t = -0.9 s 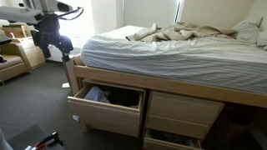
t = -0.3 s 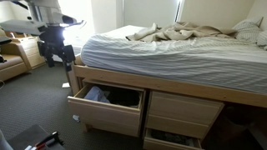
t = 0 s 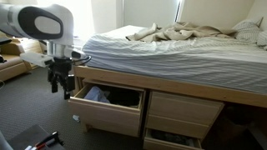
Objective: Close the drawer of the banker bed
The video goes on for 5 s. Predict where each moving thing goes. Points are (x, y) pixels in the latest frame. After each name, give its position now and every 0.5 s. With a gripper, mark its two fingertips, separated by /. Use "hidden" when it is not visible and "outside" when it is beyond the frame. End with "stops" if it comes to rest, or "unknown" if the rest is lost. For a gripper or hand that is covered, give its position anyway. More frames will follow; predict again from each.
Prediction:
gripper: (69, 98)/(57, 92) (70, 103)/(61, 96) (92, 106)/(88, 98) (92, 123)/(91, 114) (85, 139)/(87, 127) (83, 146)/(86, 134) (88, 132)/(95, 120) (94, 132)/(102, 120) (107, 128)/(113, 116) (107, 128)/(112, 117) (94, 119)/(98, 109)

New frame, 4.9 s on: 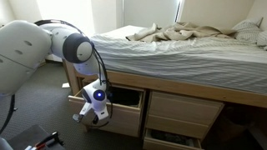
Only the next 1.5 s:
wooden drawer with blue and dark clothes: (109, 104) (111, 101) (114, 97) (115, 95)
gripper: (97, 122)/(101, 112) (95, 100)/(97, 91) (99, 95)/(100, 86) (96, 104)/(98, 95)

